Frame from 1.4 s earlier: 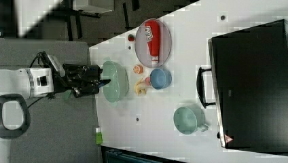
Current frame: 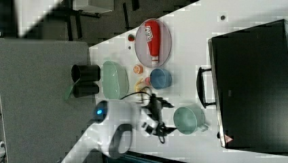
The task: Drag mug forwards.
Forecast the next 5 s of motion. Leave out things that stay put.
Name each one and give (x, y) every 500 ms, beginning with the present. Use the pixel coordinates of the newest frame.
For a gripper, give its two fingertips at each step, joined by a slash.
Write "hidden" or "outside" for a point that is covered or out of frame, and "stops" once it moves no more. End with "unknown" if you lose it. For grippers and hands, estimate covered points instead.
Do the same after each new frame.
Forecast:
green mug: (189, 119) (189, 119) (188, 113) (186, 107) (184, 99) (184, 84) (185, 69) (185, 56) (184, 47) (183, 41) (182, 41)
robot gripper: (174, 107)/(177, 128) (186, 97)/(188, 117) (186, 92)/(187, 107) (185, 88)/(185, 97) (185, 82)/(185, 87) (187, 68)/(186, 72) (188, 54)/(187, 58) (184, 41)/(184, 45) (181, 30)/(182, 37) (177, 21)/(180, 35) (150, 32)/(155, 50)

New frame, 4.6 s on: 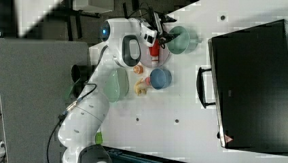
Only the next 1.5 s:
robot gripper: (177, 20)/(180, 34) (146, 34)/(152, 52) (115, 52)/(128, 72) (85, 75)/(110, 94)

